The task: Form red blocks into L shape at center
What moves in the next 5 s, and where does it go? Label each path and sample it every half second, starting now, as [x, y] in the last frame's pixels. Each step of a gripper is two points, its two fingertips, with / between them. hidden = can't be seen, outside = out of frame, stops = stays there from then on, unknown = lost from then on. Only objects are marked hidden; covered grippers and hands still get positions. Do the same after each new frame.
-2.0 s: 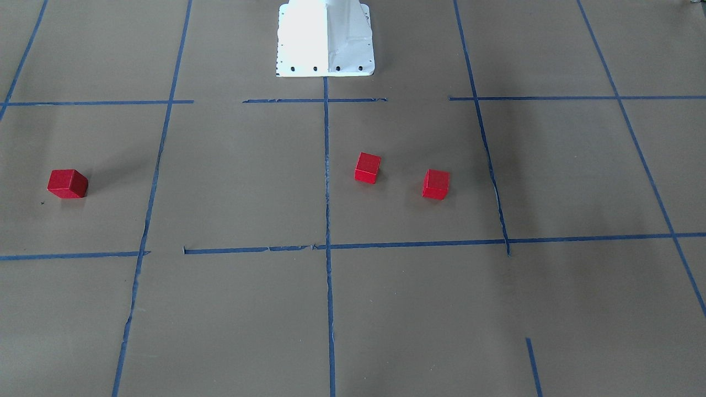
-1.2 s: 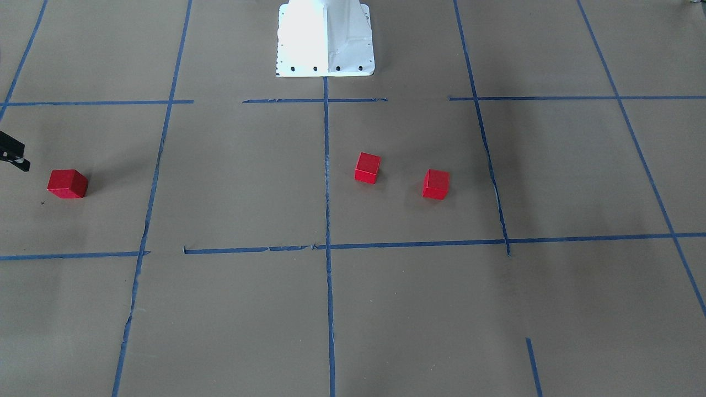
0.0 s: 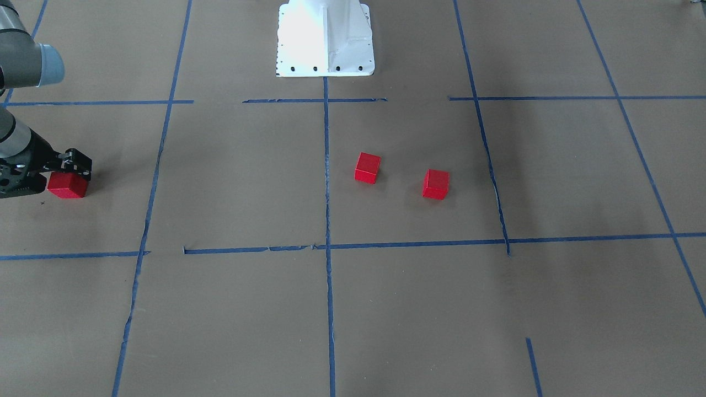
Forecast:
red block: [67, 183] [102, 182] [136, 181] [183, 180] [255, 176] [328, 173] stops
robot's right gripper: [92, 182]/[52, 188] [94, 188]/[62, 192] [116, 184]/[91, 188] [210, 178]/[186, 182] [304, 177]/[281, 177] [341, 178]/[320, 177] [342, 177]/[322, 176] [344, 176]/[320, 176] [343, 185]/[304, 185] [241, 233]/[192, 239] [41, 257]/outside

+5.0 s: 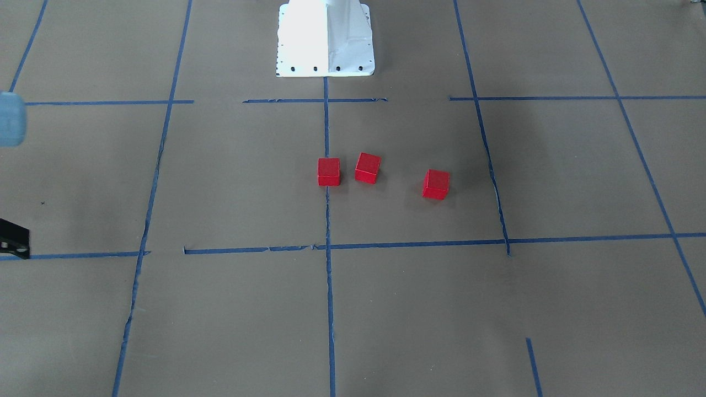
red block: [367, 168] [367, 168] [367, 168] [367, 168] [367, 168] [367, 168] [367, 168] [366, 181] [364, 195] [351, 197] [331, 194]
robot's left gripper: outside [689, 152]/[644, 139] [544, 150]/[502, 140] [434, 149]/[395, 143] [392, 159]/[354, 157] [384, 167]/[348, 167] [381, 171]/[351, 170] [379, 175]/[357, 175] [385, 197]/[362, 197] [354, 207]/[331, 208] [343, 198]/[321, 198]
robot's right gripper: [41, 257]/outside outside outside stops

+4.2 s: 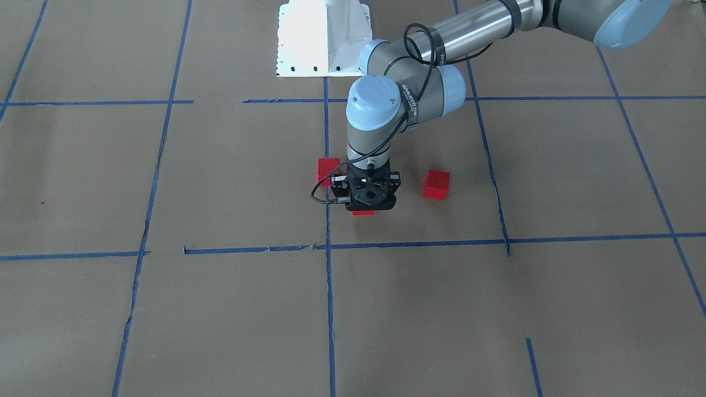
red block: [364, 200] [344, 196] [331, 194] stops
robot's left gripper: [374, 204]/[351, 205] [349, 203]/[326, 204] [342, 197]/[320, 197] [341, 196]/[319, 196] [341, 195]/[319, 195] [340, 195]/[318, 195] [339, 195]/[317, 195] [340, 195]/[316, 195] [342, 193]/[313, 192] [363, 195]/[323, 193] [443, 195]/[403, 190]

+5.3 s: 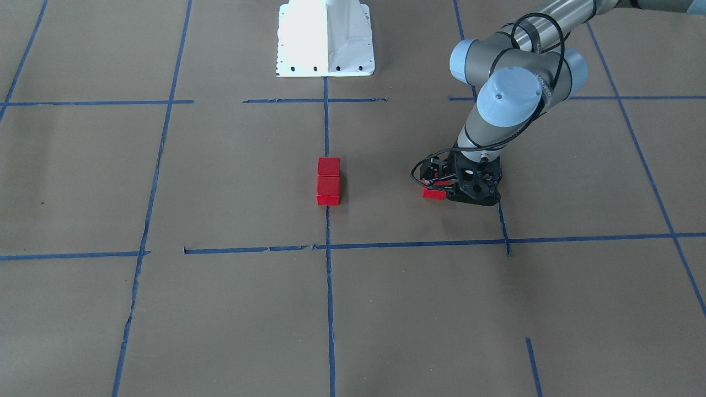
red block: [436, 184] [436, 184] [436, 184] [433, 184] [429, 185] [425, 185] [422, 187] [415, 190] [406, 188] [393, 186] [374, 187]
robot's left gripper: [469, 193]/[430, 187] [461, 189]/[424, 184] [449, 181]/[412, 177] [444, 184]/[412, 180] [437, 187]/[411, 183] [436, 190]/[409, 187] [433, 193]/[408, 191] [425, 197]/[402, 196] [413, 187]/[393, 195] [396, 181]/[385, 198] [371, 188]/[370, 209]

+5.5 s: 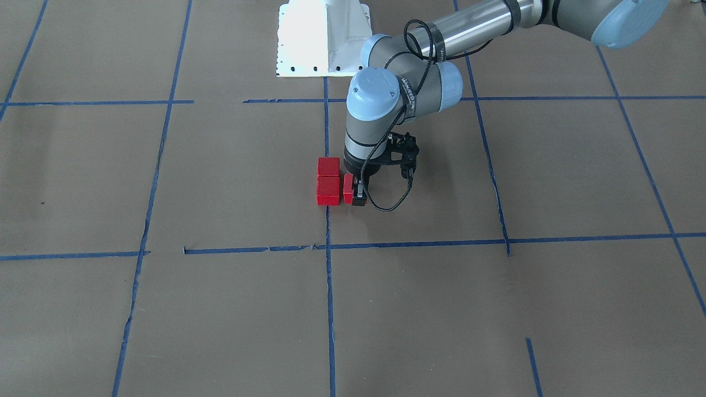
robot's left gripper: [359, 184]/[357, 204] [355, 180]/[354, 200] [355, 182]/[354, 201] [356, 184]/[354, 203] [355, 186]/[354, 205] [354, 185]/[353, 206] [354, 181]/[350, 208] [363, 163]/[350, 195] [431, 133]/[399, 151] [542, 150]/[499, 149] [698, 139]/[652, 130]

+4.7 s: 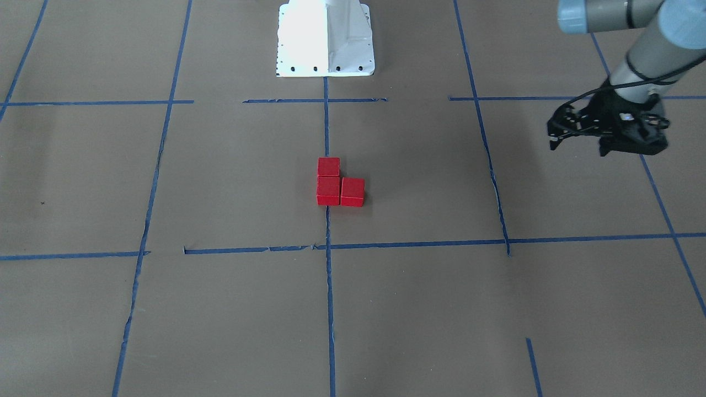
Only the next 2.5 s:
robot's left gripper: [595, 152]/[549, 147] outside/[684, 120] outside/[703, 106] outside/[705, 105] outside outside

